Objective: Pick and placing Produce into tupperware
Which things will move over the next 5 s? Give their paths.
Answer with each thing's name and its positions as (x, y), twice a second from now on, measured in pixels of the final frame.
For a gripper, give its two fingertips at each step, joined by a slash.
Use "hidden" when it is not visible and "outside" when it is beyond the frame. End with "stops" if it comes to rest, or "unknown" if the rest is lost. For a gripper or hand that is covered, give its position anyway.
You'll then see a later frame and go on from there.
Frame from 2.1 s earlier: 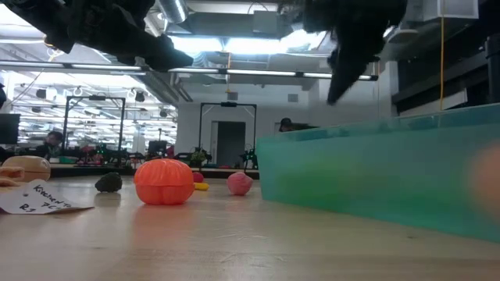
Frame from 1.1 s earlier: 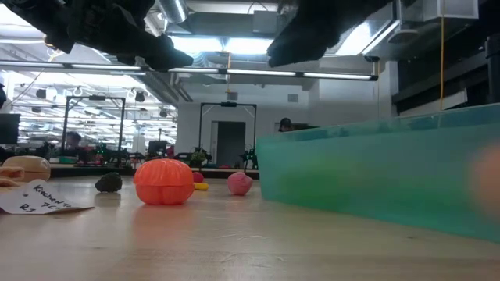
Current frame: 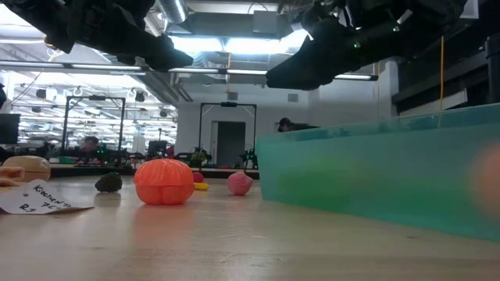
yellow toy banana: (191, 186) (191, 186) (191, 186) (191, 186) (191, 186) (191, 186) (191, 186) (193, 186) (195, 185) (200, 162) (211, 106)
robot's left gripper: (192, 62)/(171, 51) (193, 60)/(172, 50) (194, 56)/(174, 40) (200, 68)/(188, 56) (208, 127)/(189, 125) (196, 173)/(174, 174) (193, 188)/(172, 194) (186, 190)/(175, 193) (183, 191)/(179, 192) (182, 189)/(181, 189) (198, 120)/(198, 120)
robot's right gripper: (266, 78)/(267, 85) (267, 80)/(267, 87) (267, 82)/(268, 88) (266, 83)/(268, 89) (270, 77)/(266, 87) (283, 88)/(273, 98) (283, 87)/(273, 97) (283, 87)/(273, 97) (283, 87)/(273, 97) (282, 81)/(272, 91) (304, 51)/(292, 64)

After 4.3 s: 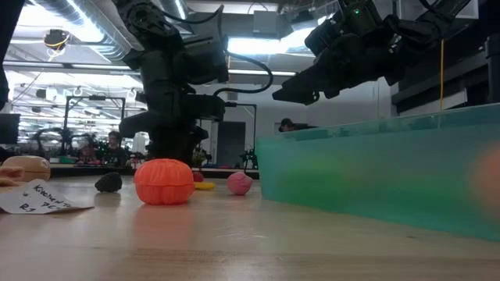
yellow toy banana: (196, 185) (207, 129) (217, 72) (229, 51) (260, 54) (296, 54) (304, 55) (295, 51) (304, 64) (327, 109) (332, 128)
robot's left gripper: (181, 191)/(180, 192) (190, 153)/(189, 153) (211, 72)/(211, 72) (225, 59)/(225, 58) (254, 64)/(254, 64) (299, 62)/(299, 62) (296, 71)/(296, 71) (286, 57)/(286, 57) (288, 72)/(288, 72) (316, 120)/(316, 120) (321, 135)/(318, 135)
robot's right gripper: (283, 87)/(273, 97) (291, 63)/(280, 75) (343, 45)/(324, 60) (371, 47)/(345, 64) (365, 51)/(344, 66) (374, 65)/(351, 79) (390, 68)/(363, 83) (390, 69)/(364, 85) (392, 73)/(366, 89) (393, 78)/(367, 94) (394, 78)/(367, 94)

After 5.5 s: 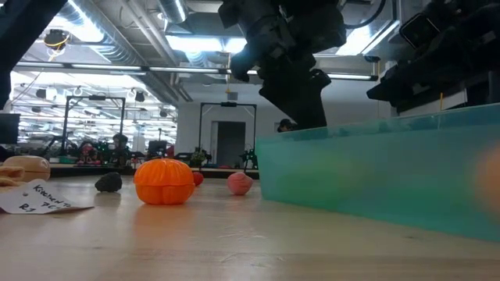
robot's left gripper: (322, 133)/(315, 132) (291, 77)/(281, 70) (261, 65)/(252, 56) (201, 69)/(195, 64) (152, 80)/(149, 76) (145, 78)/(142, 75) (131, 73)/(127, 73) (91, 99)/(90, 99) (77, 115)/(70, 115) (86, 113)/(73, 113) (89, 113)/(71, 112)
robot's right gripper: (394, 79)/(368, 95) (394, 79)/(368, 95) (394, 83)/(367, 97) (388, 71)/(361, 84) (383, 63)/(358, 77) (383, 63)/(358, 77) (382, 57)/(356, 72) (376, 32)/(352, 50) (364, 46)/(342, 66) (349, 66)/(329, 84) (348, 64)/(329, 82)

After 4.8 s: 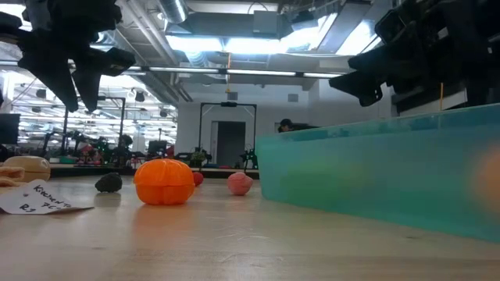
robot's left gripper: (92, 111)/(76, 111) (88, 115)/(59, 115) (100, 115)/(41, 116) (87, 116)/(20, 115) (58, 153)/outside (60, 162)/outside (52, 179)/outside (61, 176)/outside (57, 181)/outside (56, 181)/outside (55, 185)/outside
robot's right gripper: (348, 66)/(329, 84) (348, 63)/(329, 84) (348, 63)/(329, 84) (348, 62)/(329, 83) (347, 57)/(328, 79) (347, 57)/(328, 79) (347, 57)/(328, 79) (347, 56)/(328, 79) (347, 54)/(328, 76) stops

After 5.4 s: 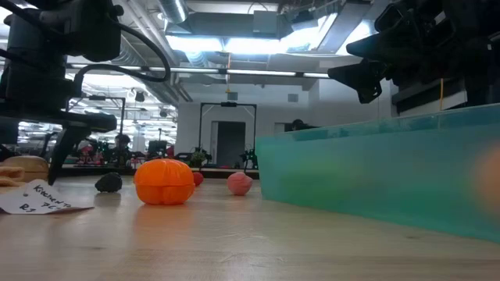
tan toy potato: (25, 169) (25, 168) (38, 165) (115, 83) (165, 40) (185, 37) (209, 49) (249, 47) (280, 44) (293, 37) (305, 17)
robot's left gripper: (47, 185)/outside (42, 185)/outside (55, 179)/(12, 182) (127, 106)/(98, 104) (186, 45)/(171, 39) (199, 45)/(191, 36) (221, 57)/(217, 50) (264, 57)/(262, 49) (295, 54)/(294, 44) (303, 50)/(300, 43) (311, 22)/(307, 13)
robot's right gripper: (347, 51)/(328, 74) (347, 51)/(328, 74) (347, 51)/(328, 74) (347, 53)/(328, 75) (348, 58)/(328, 79) (347, 57)/(327, 74) (345, 31)/(326, 52) (386, 26)/(359, 48) (406, 36)/(377, 58) (417, 48)/(386, 74) (418, 51)/(386, 76)

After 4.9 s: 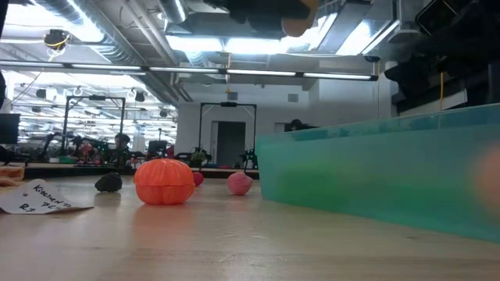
tan toy potato: (301, 12) (323, 37) (341, 68) (358, 99) (362, 130) (364, 140) (362, 163) (360, 174) stops
robot's left gripper: (310, 25)/(307, 16) (331, 50)/(327, 44) (364, 89)/(357, 88) (367, 120)/(358, 123) (371, 147)/(359, 153) (371, 146)/(360, 153) (364, 147)/(358, 155) (364, 147)/(357, 156) (328, 93)/(317, 86) (267, 46)/(258, 34) (214, 67)/(209, 61)
robot's right gripper: (418, 50)/(386, 75) (421, 57)/(389, 81) (425, 64)/(392, 88) (426, 67)/(393, 90) (426, 68)/(393, 91) (426, 77)/(393, 99) (425, 76)/(393, 98) (425, 76)/(393, 98) (419, 61)/(386, 83) (413, 52)/(380, 74) (399, 36)/(369, 55)

